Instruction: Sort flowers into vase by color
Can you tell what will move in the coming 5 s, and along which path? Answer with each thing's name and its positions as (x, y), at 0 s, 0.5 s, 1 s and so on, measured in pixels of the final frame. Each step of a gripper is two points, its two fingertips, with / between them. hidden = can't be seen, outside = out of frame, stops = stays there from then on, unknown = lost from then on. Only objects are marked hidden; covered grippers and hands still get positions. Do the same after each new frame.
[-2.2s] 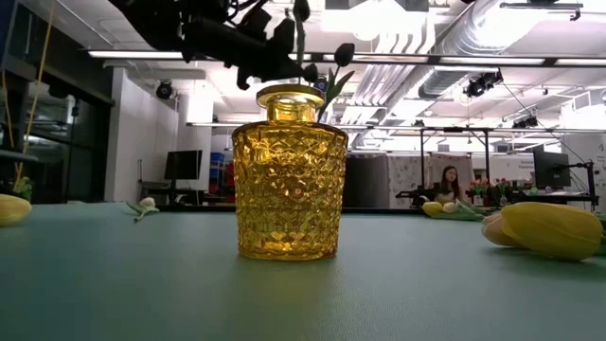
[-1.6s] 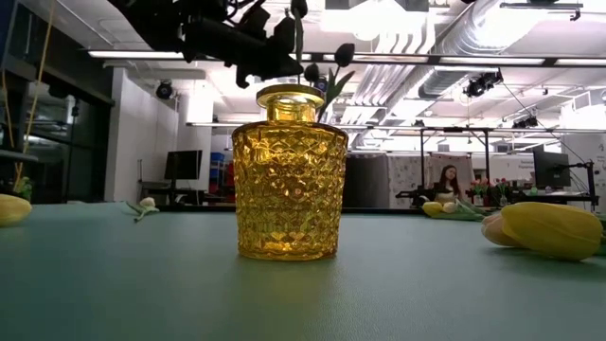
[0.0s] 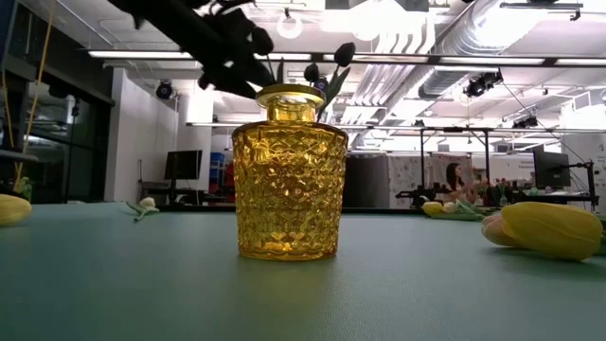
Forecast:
yellow tulip: (559, 231) (559, 231) (559, 231) (559, 231) (558, 231) (556, 230) (558, 230) (558, 230) (558, 230) (546, 226) (529, 140)
robot's left gripper: (258, 97)/(270, 88) (226, 64)/(236, 47) (225, 38)/(234, 14) stops
robot's right gripper: outside outside/(440, 17) outside outside outside outside outside outside outside outside outside

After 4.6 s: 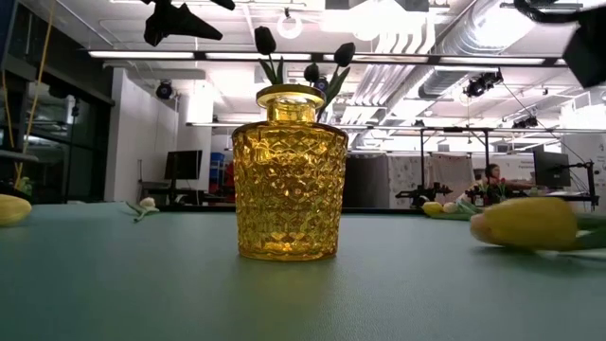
yellow tulip: (544, 224) (526, 118) (391, 61) (290, 17) (307, 31) (308, 43) (305, 49) (300, 56) (309, 65) (337, 78) (319, 90)
robot's left gripper: (221, 37)/(233, 11) (222, 37)/(232, 10) (225, 31)/(236, 3) outside outside outside outside outside outside outside outside
robot's right gripper: outside outside (328, 26)/(328, 26) outside (306, 27)/(306, 27) (306, 41)/(306, 41) (305, 46)/(305, 46) (298, 61)/(298, 61) (299, 66)/(300, 68) (340, 72)/(348, 93) (425, 115)/(429, 138)

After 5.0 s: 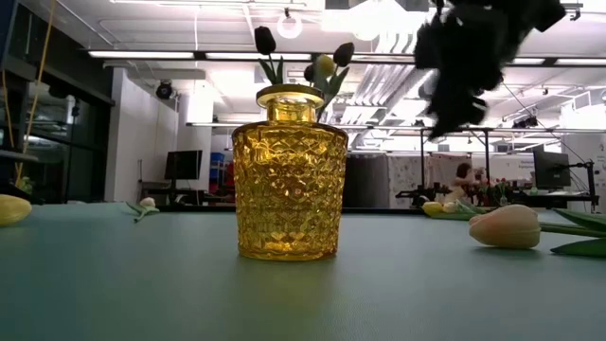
yellow tulip: (458, 212) (458, 212) (458, 212) (458, 212) (459, 213) (460, 213) (442, 214) (428, 215) (428, 215) (428, 215) (424, 210)
robot's left gripper: outside (234, 6)/outside (238, 44)/(243, 23) (264, 82)/(274, 65) (272, 65)/(280, 44) (249, 36)/(256, 16) (235, 30)/(242, 12) (225, 47)/(233, 30) (227, 47)/(234, 29) (227, 46)/(233, 27) (227, 30)/(231, 10)
robot's right gripper: (425, 115)/(429, 138) (490, 176)/(505, 190) (450, 182)/(480, 192) (439, 186)/(464, 195) (430, 197)/(451, 201) (437, 215)/(458, 216) (415, 212)/(426, 216) (403, 167)/(411, 173) (430, 180)/(441, 183) (437, 221)/(446, 221) (441, 218)/(441, 218)

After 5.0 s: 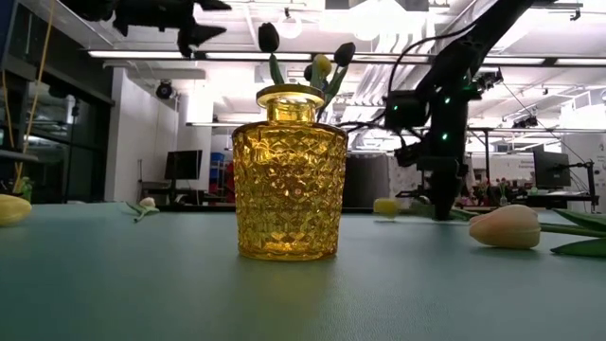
black tulip: (331, 89) (312, 86) (311, 88) (316, 90) stops
yellow tulip: (317, 90) (310, 93) (307, 94) (308, 94) (308, 94) (308, 94) (308, 94) (308, 94) (303, 94) stops
yellow tulip: (424, 210) (393, 99) (343, 33) (308, 24) (302, 30) (307, 36) (316, 43) (326, 49) (354, 57) stops
robot's left gripper: (227, 30)/(231, 10) (225, 2)/outside outside outside outside outside outside outside outside outside (198, 33)/outside
robot's right gripper: (441, 218)/(441, 218) (384, 92)/(384, 92) outside outside (301, 20)/(301, 20) (299, 17)/(299, 17) (300, 25)/(300, 25) (324, 33)/(327, 54) (405, 41)/(402, 75) (474, 36)/(464, 84) (475, 48)/(465, 90)

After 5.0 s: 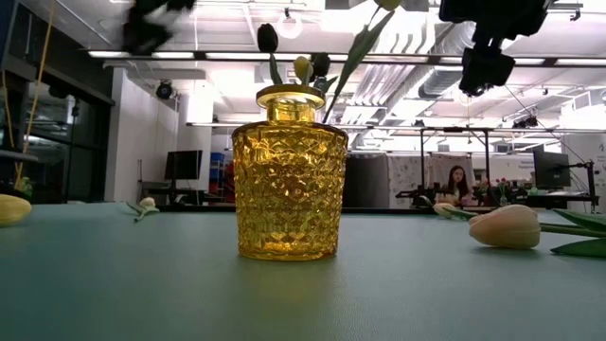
yellow tulip: (11, 209) (11, 209) (11, 209) (9, 209) (107, 147) (205, 86) (303, 24) (297, 32) (290, 41) (277, 48) (262, 55)
robot's left gripper: (198, 33)/outside outside outside outside (7, 179)/(7, 179) outside outside (296, 22)/(296, 22) (292, 43)/(294, 40) (283, 50)/(293, 25) (232, 5)/outside
robot's right gripper: (475, 48)/(465, 90) (451, 67)/(449, 99) (454, 71)/(453, 102) (457, 73)/(458, 104) (449, 61)/(449, 95) outside/(428, 23) outside/(428, 23) outside/(428, 23) outside/(428, 23) outside/(428, 23) (415, 4)/(421, 39)

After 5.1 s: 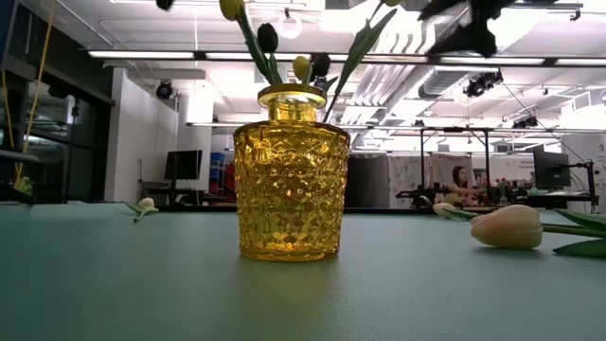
pale pink tulip: (463, 212) (460, 212) (458, 212) (458, 165) hidden hidden hidden hidden (303, 52) (306, 83) (308, 99)
robot's right gripper: (413, 24)/(424, 53) (445, 178)/(470, 181) (455, 220)/(474, 218) (449, 200)/(449, 200) outside outside outside outside outside outside outside

